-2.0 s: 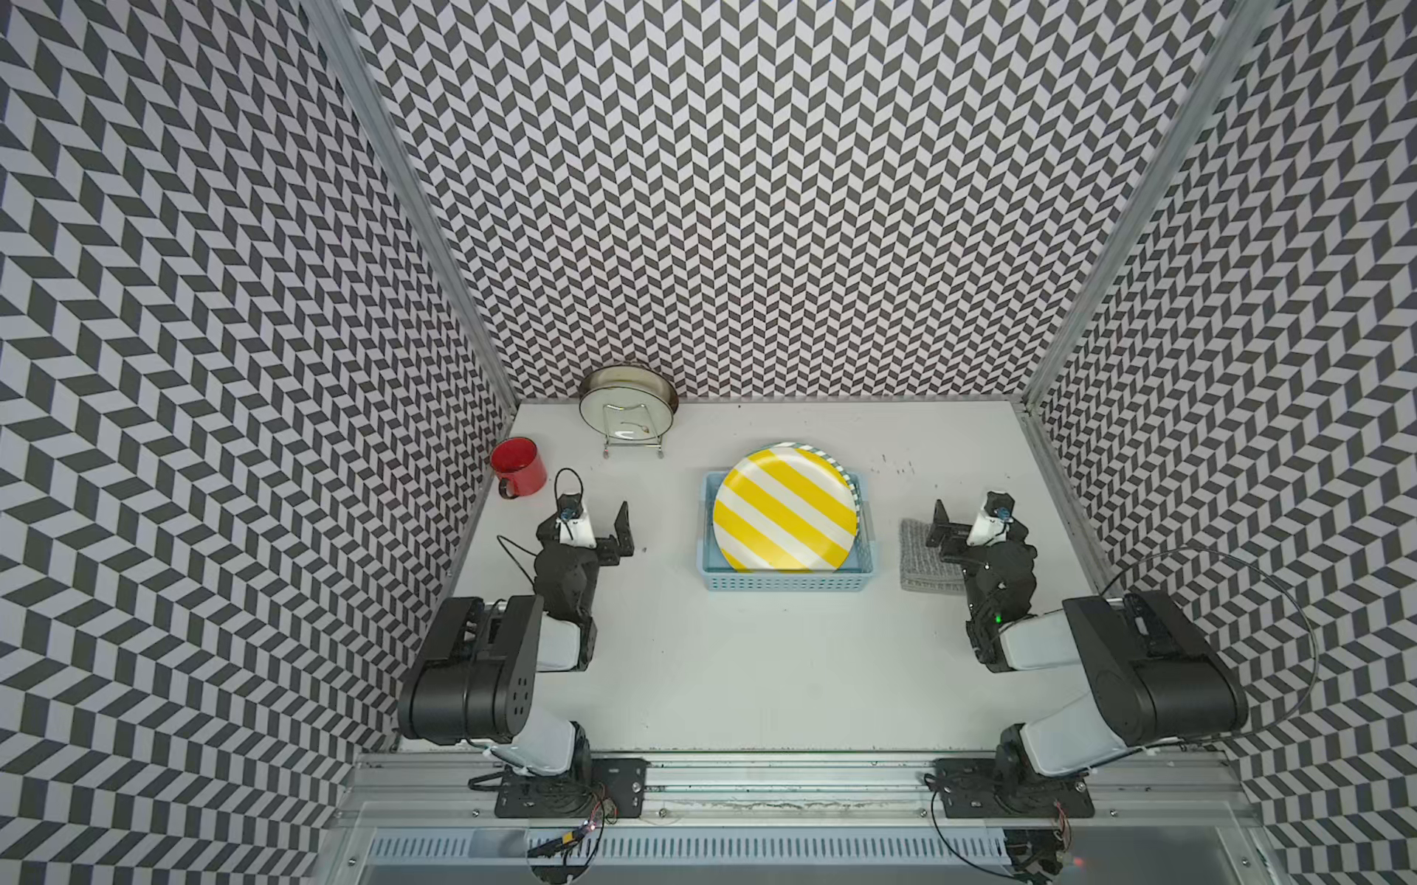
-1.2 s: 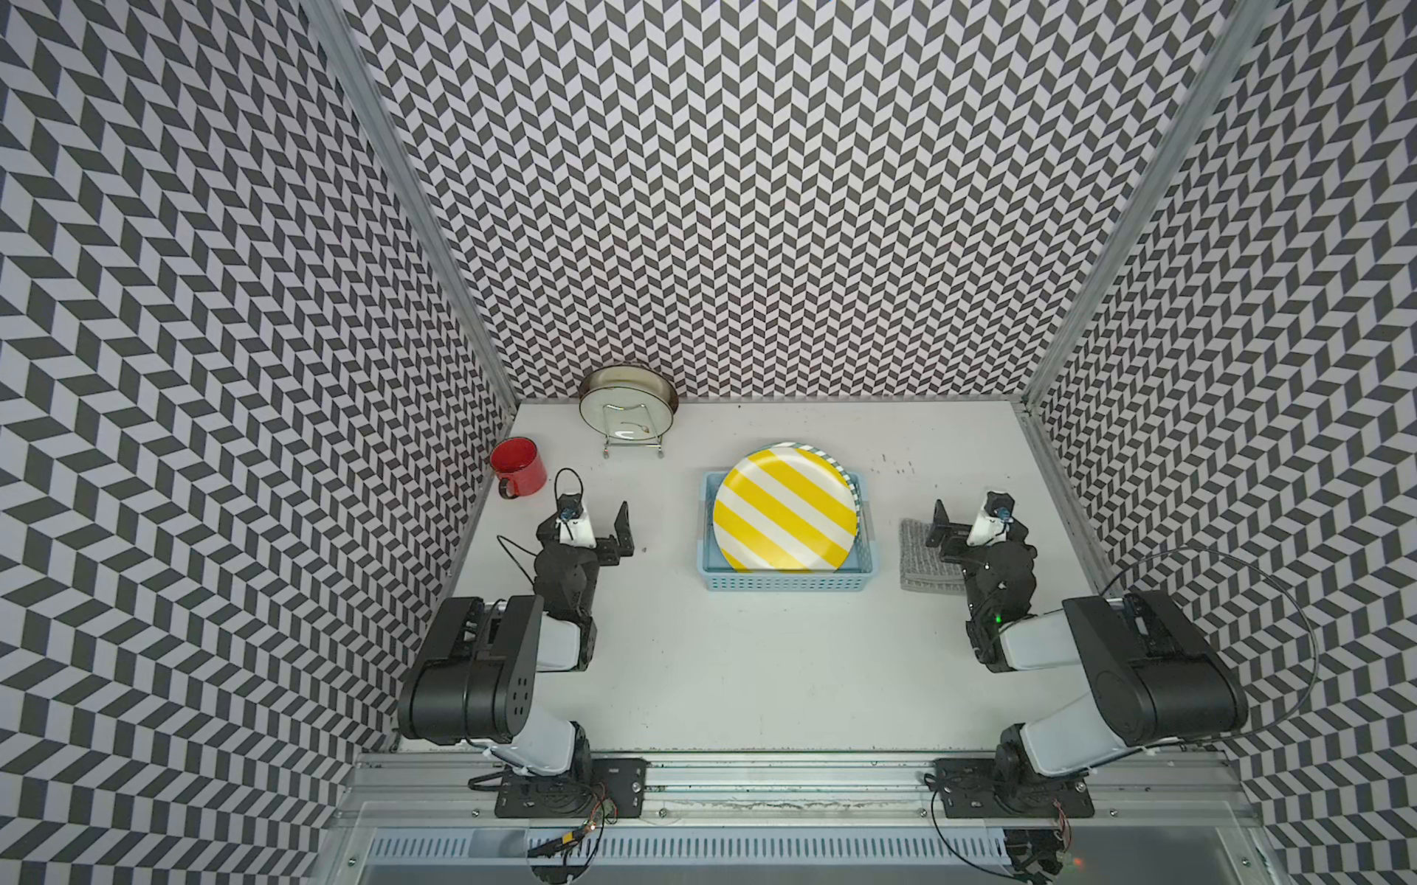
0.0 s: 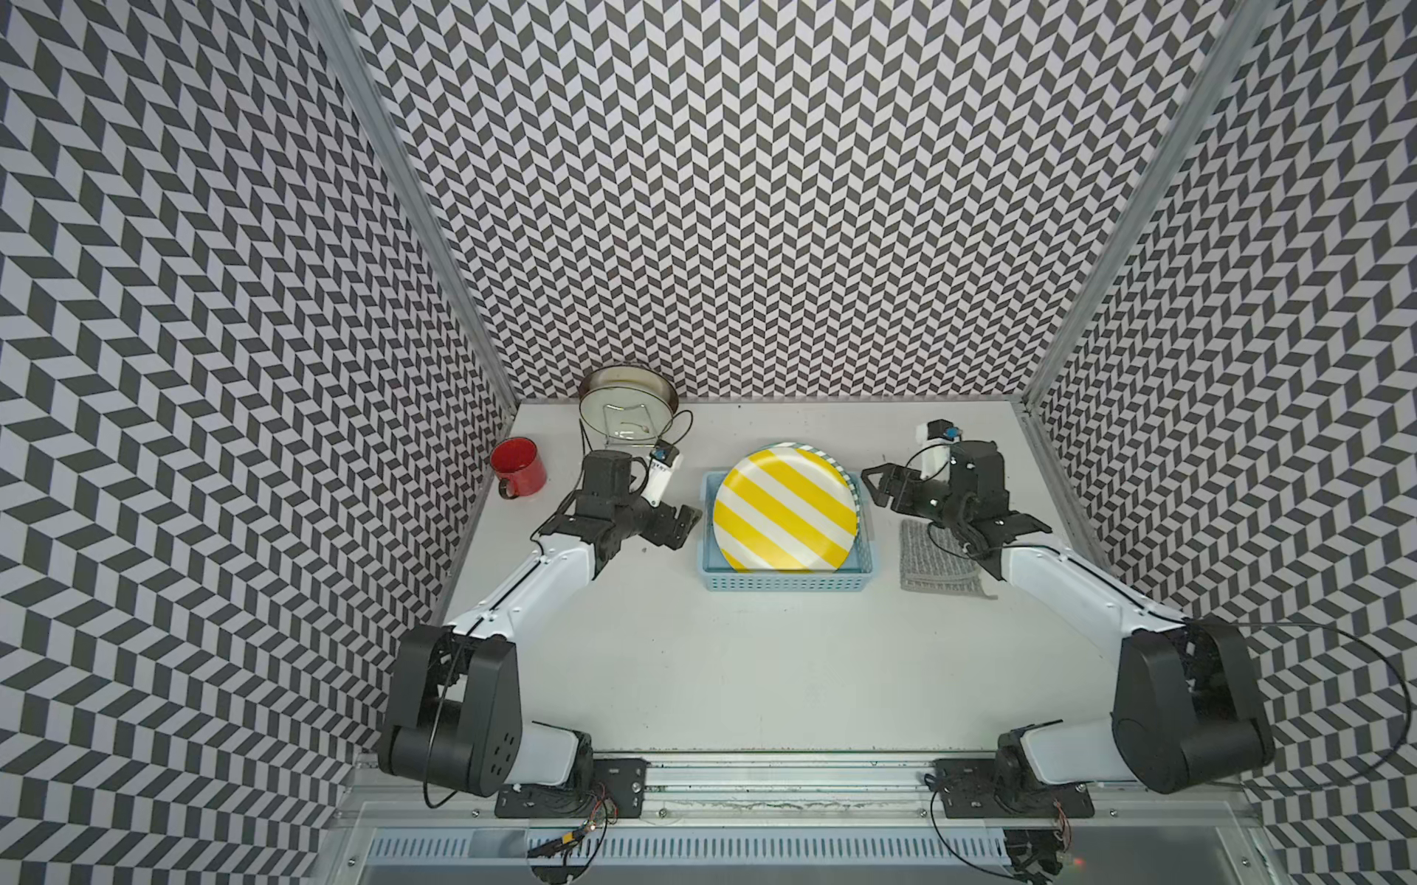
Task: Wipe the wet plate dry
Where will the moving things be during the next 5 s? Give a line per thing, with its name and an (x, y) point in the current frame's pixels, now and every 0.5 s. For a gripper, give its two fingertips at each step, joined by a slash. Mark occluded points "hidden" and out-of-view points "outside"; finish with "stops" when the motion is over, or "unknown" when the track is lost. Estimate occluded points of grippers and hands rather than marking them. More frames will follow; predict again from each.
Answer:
yellow striped plate: (786, 511) (786, 511) (786, 511) (786, 511) (782, 513) (771, 517) (768, 518) (777, 507) (806, 476) (798, 488) (790, 493)
robot's left gripper: (653, 490)/(697, 514) (682, 510)/(714, 531) (684, 516)/(715, 536) (683, 515)/(715, 536) (684, 519)/(715, 540) (687, 522)/(718, 543) (684, 521)/(715, 542) (683, 519)/(717, 540) (676, 470)/(721, 500) (703, 486)/(729, 512) (726, 500)/(738, 524)
robot's right gripper: (864, 473)/(897, 481) (832, 491)/(864, 490) (819, 495)/(851, 491) (819, 498)/(853, 493) (813, 505)/(842, 500) (819, 506)/(835, 505) (814, 510)/(823, 510) (825, 496)/(827, 496) (869, 463)/(870, 463) (865, 482)/(865, 482) (859, 484)/(859, 483)

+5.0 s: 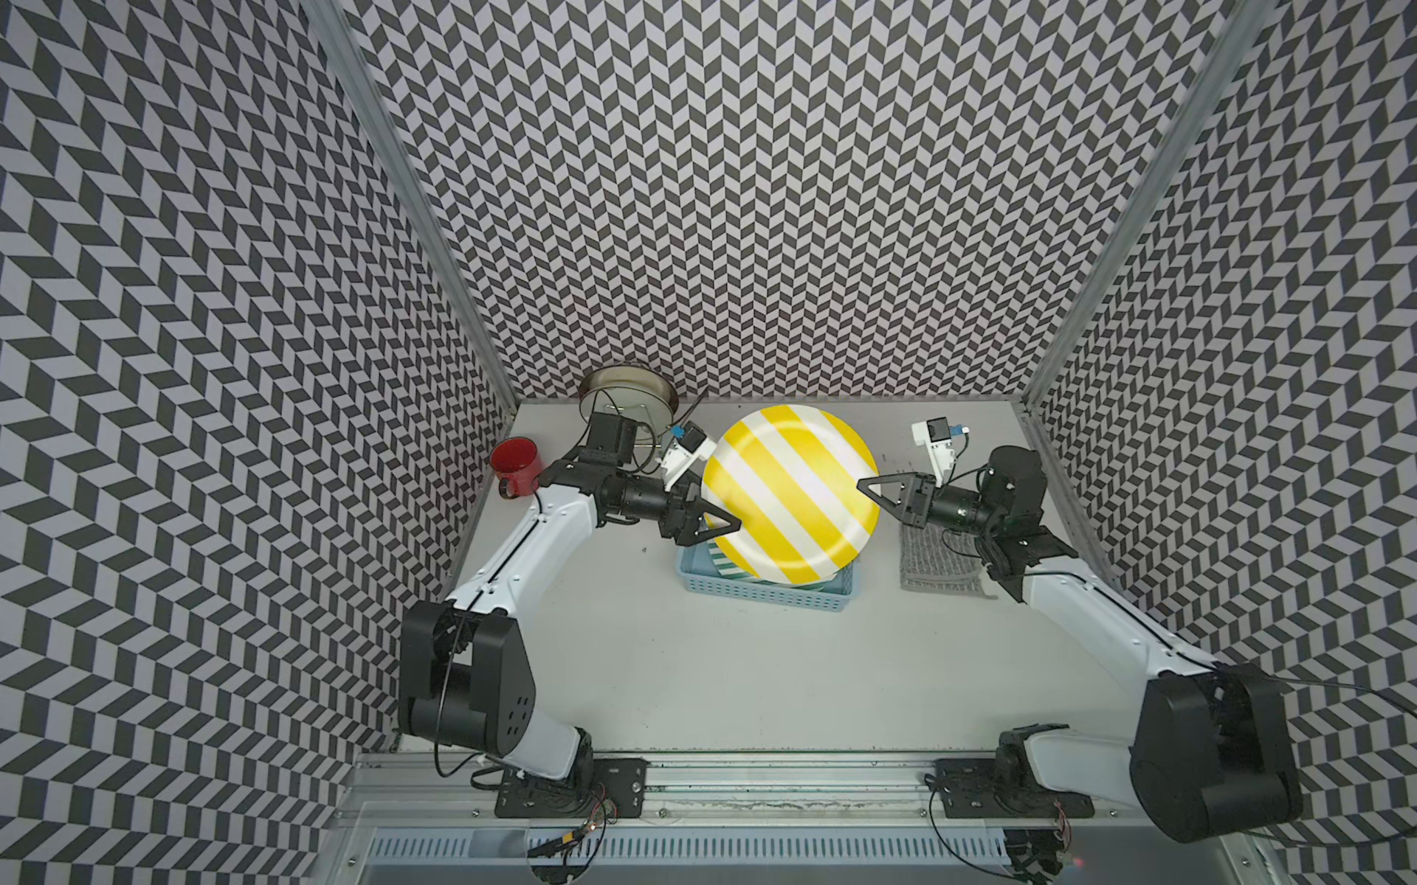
yellow striped plate: (790, 493) (786, 498) (779, 480) (777, 467) (766, 456) (757, 456) (752, 459) stops
grey cloth: (941, 558) (941, 558) (941, 558) (941, 558) (941, 558) (932, 555) (849, 497) (765, 439) (728, 412) (757, 423) (723, 441)
robot's left gripper: (726, 500)/(738, 524) (732, 504)/(738, 514) (727, 494)/(729, 496) (728, 485)/(730, 487) (718, 476)/(721, 478) (709, 477)/(712, 478) (700, 480)/(703, 481) stops
robot's right gripper: (859, 484)/(859, 483) (854, 485)/(855, 485) (867, 470)/(887, 474) (923, 507)/(963, 526) (919, 538)/(958, 554) (924, 545)/(931, 548) (922, 475)/(926, 476) (777, 430)/(780, 429) (703, 396)/(707, 395) (810, 416)/(814, 416) (703, 437)/(707, 436)

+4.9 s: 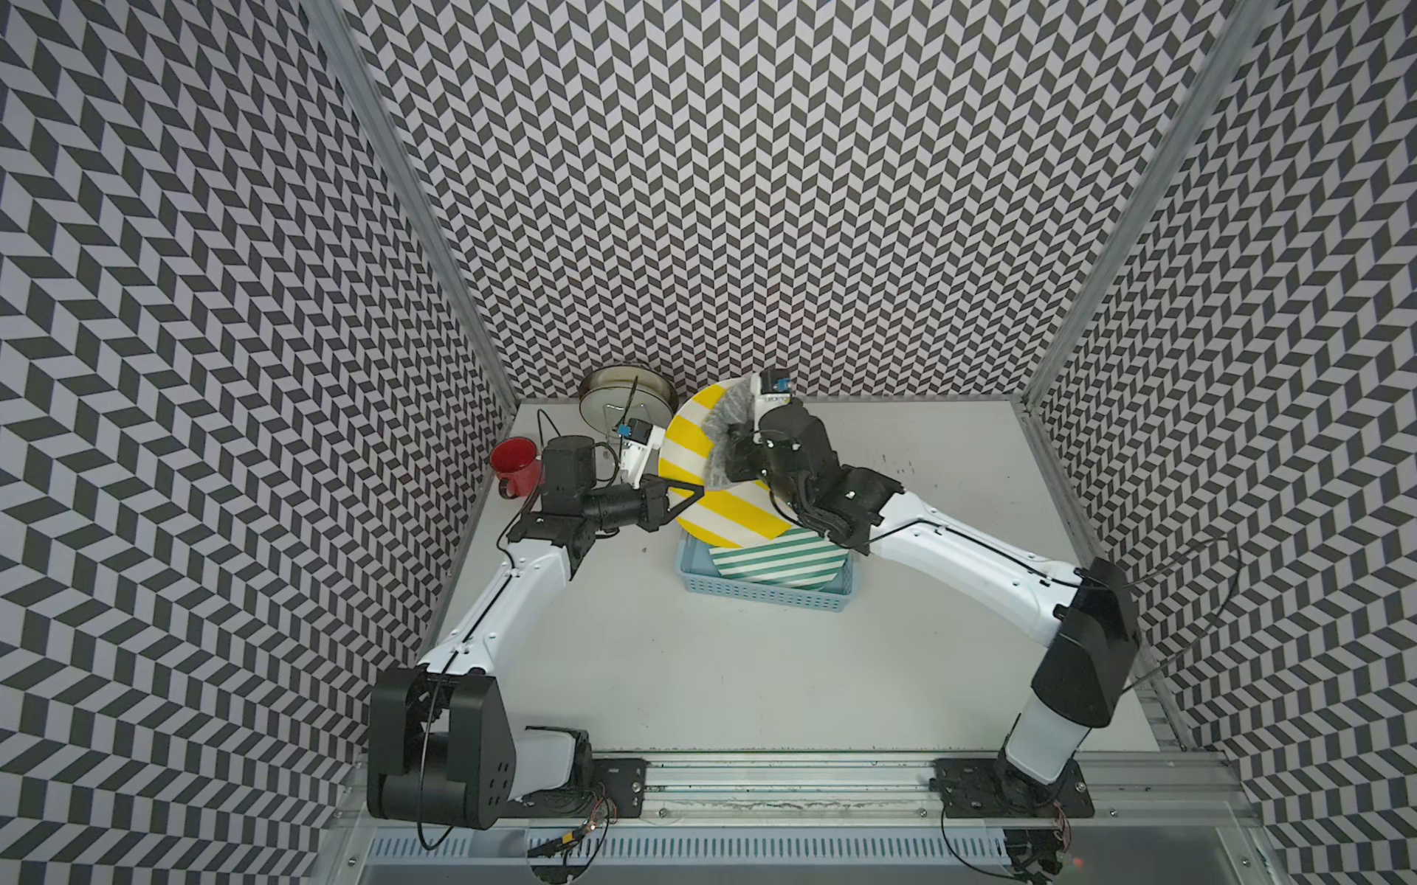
yellow striped plate: (742, 462) (743, 464) (741, 463) (740, 461) (740, 458) (759, 453) (777, 494) (794, 548) (811, 602) (808, 599) (793, 580)
grey cloth: (735, 436) (695, 460) (737, 480) (715, 520) (760, 522) (876, 469) (865, 472) (819, 492) (773, 511) (773, 518) (784, 520)
robot's left gripper: (700, 490)/(702, 491) (701, 492)/(704, 493) (698, 492)/(701, 492) (701, 489)/(703, 490) (700, 486)/(702, 487) (710, 473)/(712, 475) (730, 530)/(730, 535) (756, 577)/(755, 582) (761, 584)/(761, 590) (756, 578)/(756, 583) (737, 558)/(738, 563)
robot's right gripper: (733, 426)/(737, 426) (691, 449)/(694, 448) (803, 460)/(806, 460) (699, 516)/(702, 515) (744, 516)/(747, 516) (887, 462)/(890, 463) (880, 427)/(882, 427) (787, 489)/(788, 488) (766, 525)/(765, 523) (773, 533)/(772, 531) (780, 527)/(779, 525)

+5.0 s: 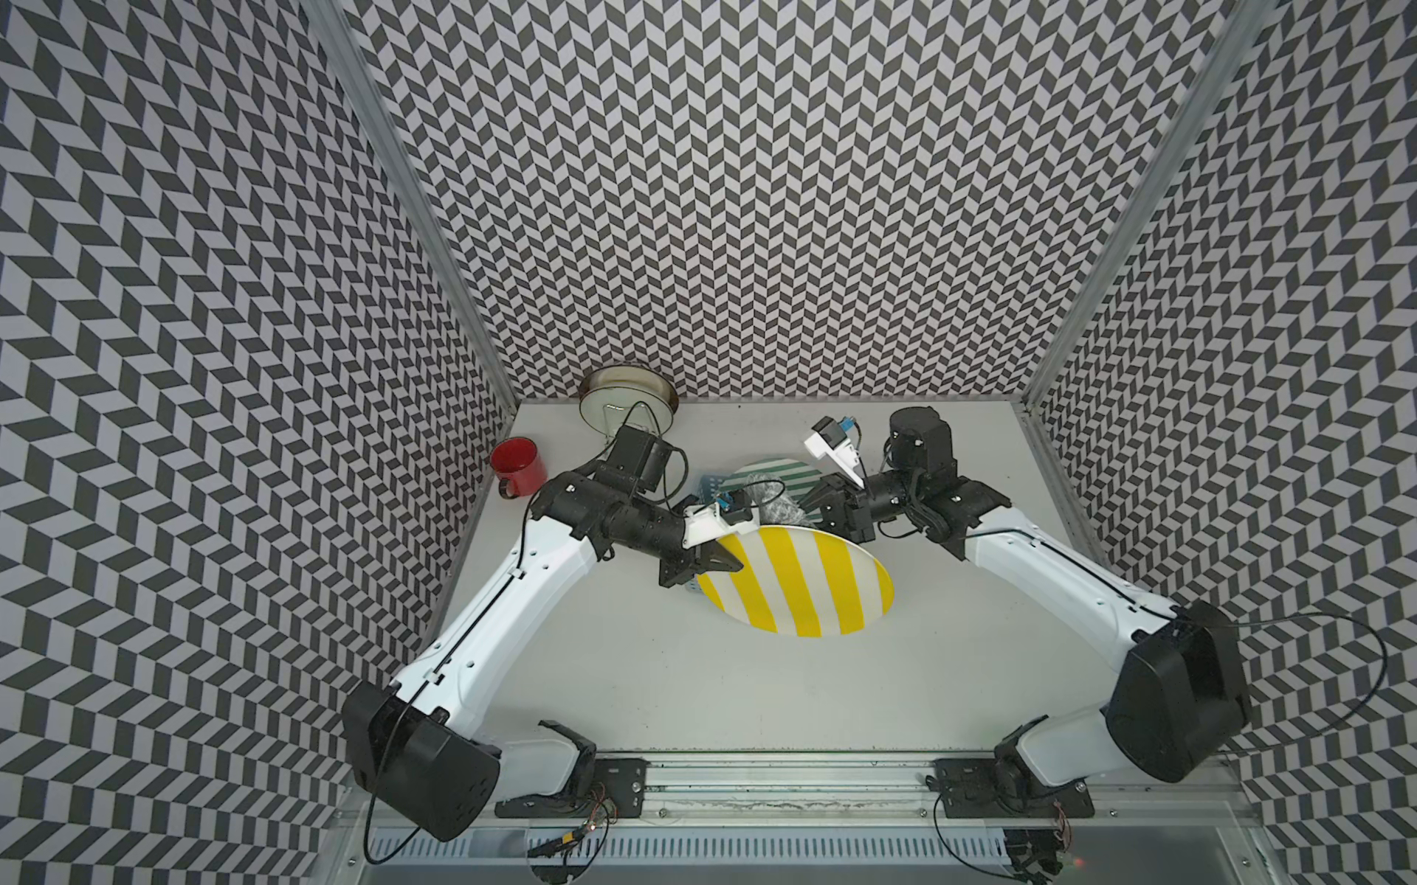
yellow striped plate: (793, 580) (775, 566) (762, 551) (754, 536) (753, 523) (762, 497) (768, 463) (775, 441) stops
grey cloth: (784, 520) (793, 513) (804, 500) (809, 493) (812, 489) (821, 496) (836, 504) (827, 519) (805, 533) (767, 540) (724, 540)
robot's left gripper: (737, 558)/(738, 563) (718, 548)/(718, 553) (705, 535)/(706, 539) (696, 523)/(697, 527) (690, 510)/(691, 515) (699, 497)/(700, 501) (709, 477)/(710, 479) (721, 465)/(722, 465) (730, 464)/(731, 463) (734, 470)/(736, 468) (740, 473)/(741, 472)
robot's right gripper: (780, 527)/(779, 525) (786, 524)/(786, 522) (799, 510)/(799, 509) (808, 499)/(808, 497) (809, 496)/(809, 494) (811, 501)/(811, 500) (824, 492)/(825, 490) (817, 498)/(819, 496) (800, 519)/(803, 516) (763, 535)/(767, 532) (706, 510)/(710, 507)

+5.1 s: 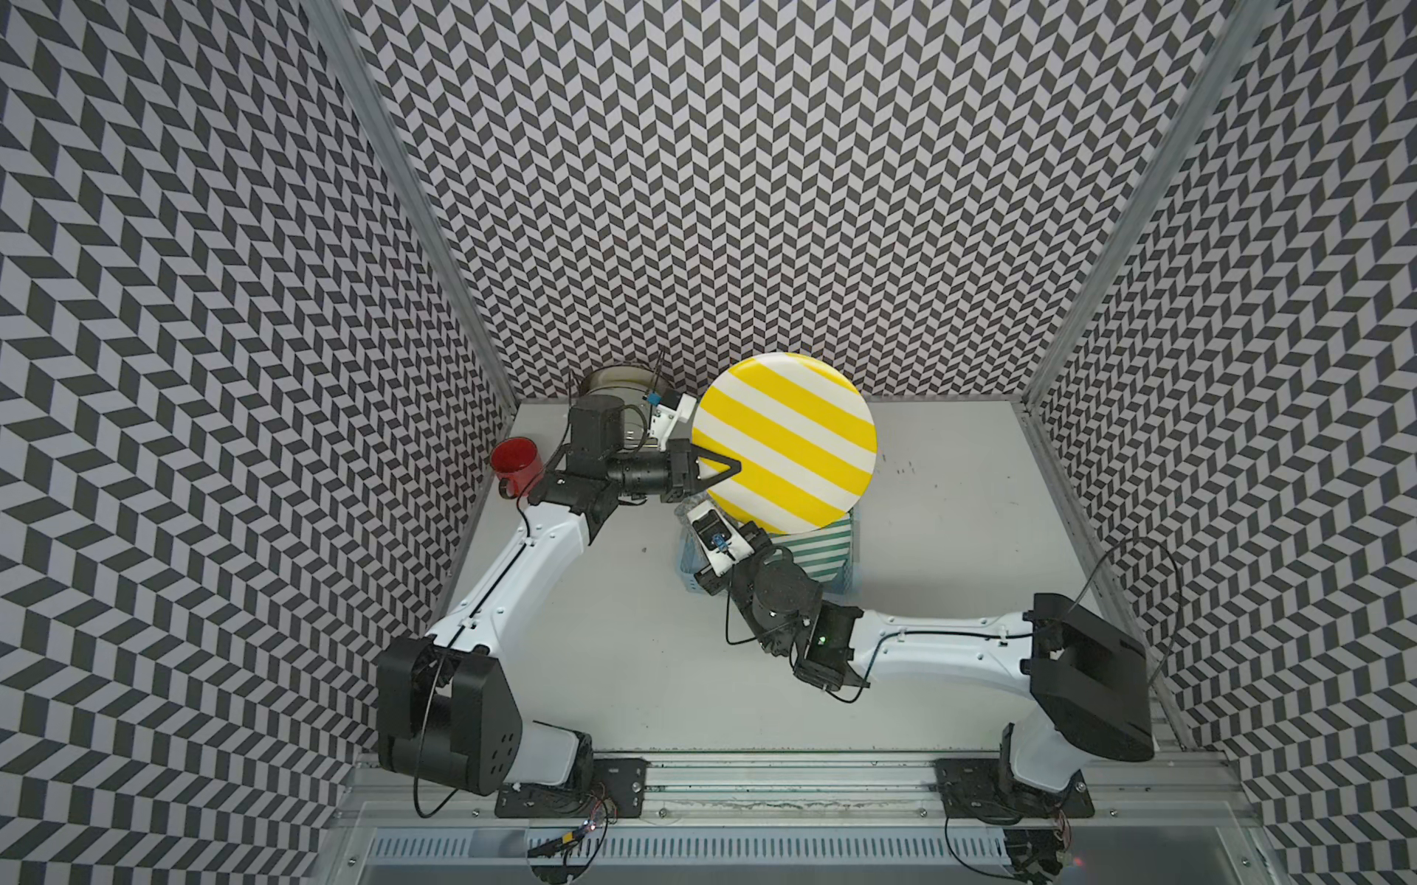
yellow striped plate: (784, 445) (757, 431) (753, 420) (753, 423) (778, 464) (804, 504) (859, 457) (929, 442) (955, 454) (929, 460) (923, 467)
grey cloth: (715, 540) (813, 442) (917, 551) (928, 639) stops
robot's left gripper: (738, 470)/(739, 469) (720, 457)/(722, 457) (710, 447)/(712, 447) (710, 448)/(712, 448) (721, 468)/(723, 469) (744, 510)/(745, 513) (734, 483)/(751, 515) (618, 455)/(667, 474) (591, 508)/(642, 520) (600, 508)/(649, 521) (608, 516)/(655, 529)
robot's right gripper: (700, 505)/(704, 503) (807, 441)/(811, 439) (919, 538)/(923, 539) (896, 599)/(938, 615) (886, 515)/(919, 520) (869, 503)/(883, 497) (891, 486)/(893, 485) (991, 451)/(992, 454) (996, 477)/(997, 480) (965, 477)/(969, 489) (978, 477)/(996, 505)

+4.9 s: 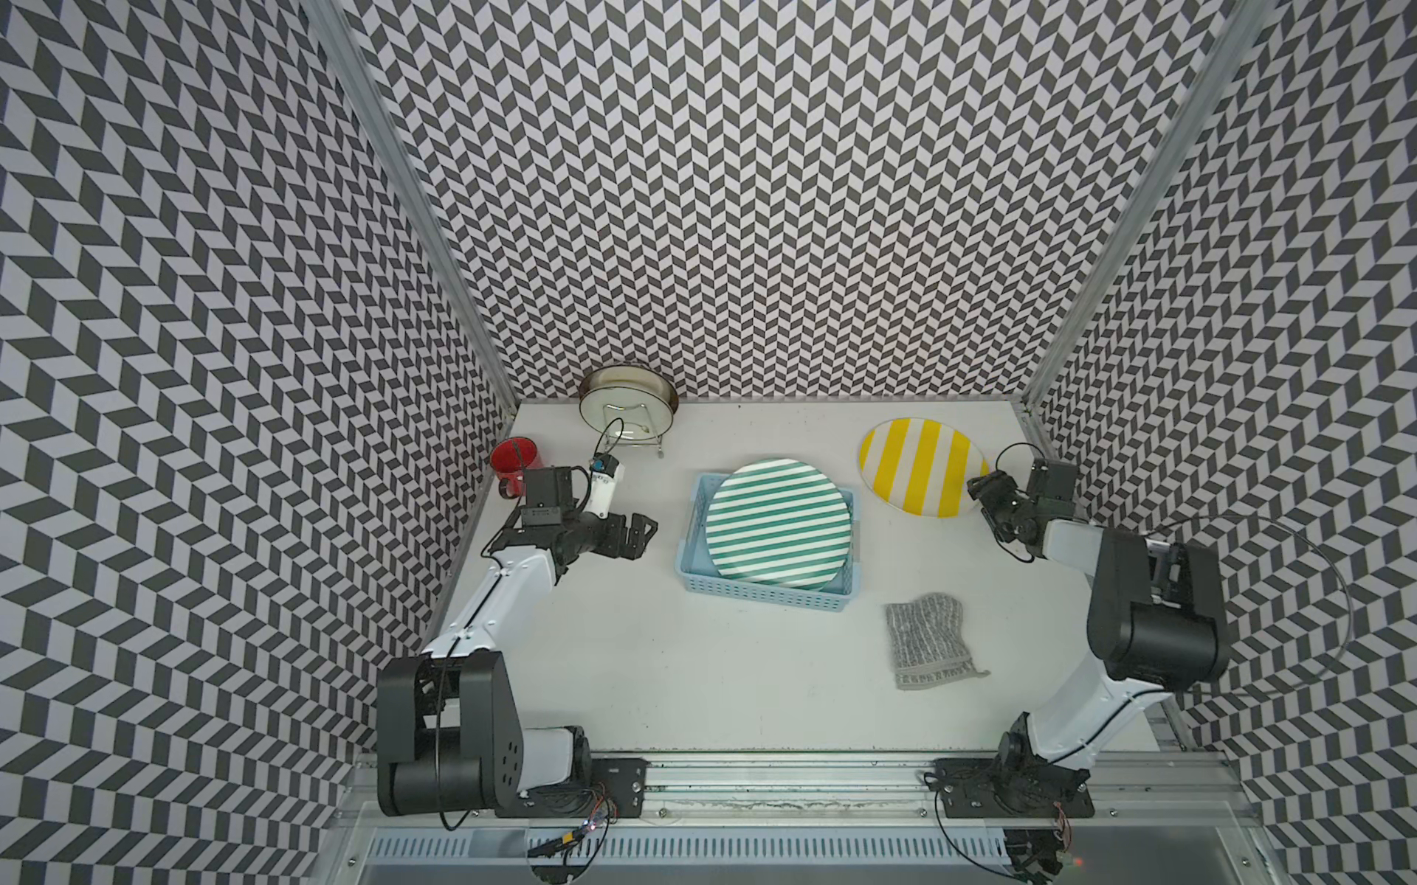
green striped plate: (779, 524) (779, 524) (779, 524) (778, 524) (769, 525) (761, 527) (760, 527) (779, 502) (813, 467) (805, 480) (784, 504)
robot's left gripper: (605, 515)/(653, 527) (639, 522)/(682, 540) (669, 542)/(708, 564) (674, 546)/(712, 568) (677, 549)/(715, 571) (677, 551)/(716, 573) (677, 552)/(716, 575) (680, 539)/(720, 563) (666, 466)/(708, 491) (697, 473)/(718, 500) (726, 497)/(735, 526)
robot's right gripper: (971, 481)/(988, 509) (883, 455)/(912, 466) (815, 494)/(847, 489) (817, 507)/(850, 502) (807, 509)/(839, 502) (801, 515)/(825, 510) (794, 521)/(806, 519) (810, 501)/(812, 501) (873, 454)/(875, 454) (867, 486)/(868, 486) (844, 504)/(844, 503)

